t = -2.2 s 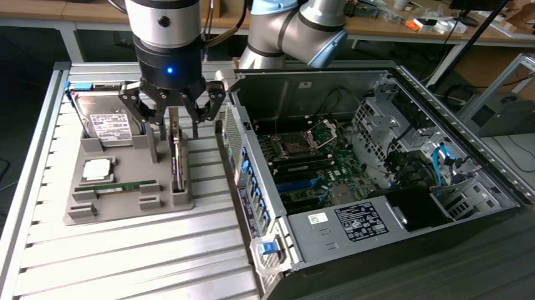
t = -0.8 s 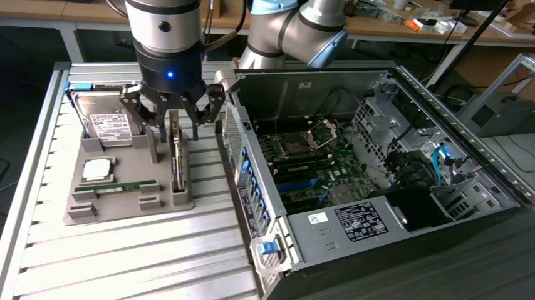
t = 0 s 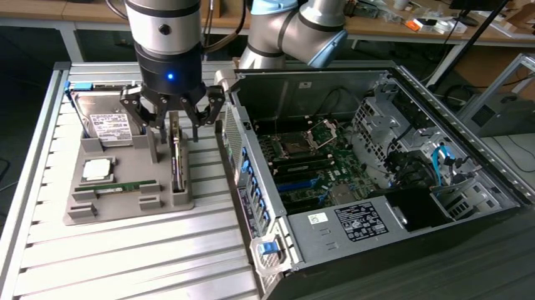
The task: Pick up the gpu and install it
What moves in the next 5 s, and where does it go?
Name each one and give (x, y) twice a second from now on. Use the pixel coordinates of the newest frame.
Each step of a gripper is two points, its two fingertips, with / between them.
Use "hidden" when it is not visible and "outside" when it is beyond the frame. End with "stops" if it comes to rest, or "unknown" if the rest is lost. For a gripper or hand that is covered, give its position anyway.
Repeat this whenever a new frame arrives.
gripper: (194, 137)/(165, 138) (194, 138)/(166, 139) (194, 138)/(166, 140) (194, 139)/(166, 141) (194, 140)/(166, 142) (194, 141)/(166, 143) (194, 142)/(166, 144) (194, 143)/(166, 145) (194, 145)/(167, 147) stops

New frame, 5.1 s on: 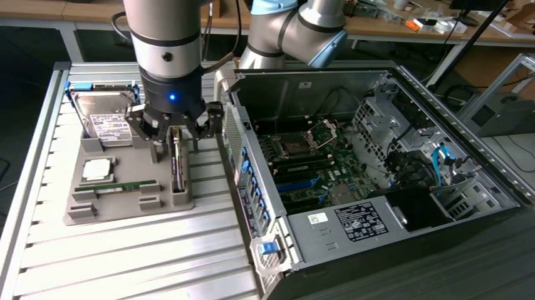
gripper: (194, 149)/(167, 150) (194, 150)/(167, 152) (194, 152)/(168, 154) (193, 150)/(167, 152) (191, 145)/(166, 146) (188, 144)/(163, 146) (188, 147)/(163, 149) (188, 148)/(164, 149) (188, 148)/(164, 150) (184, 149)/(168, 150) (181, 149)/(171, 150)

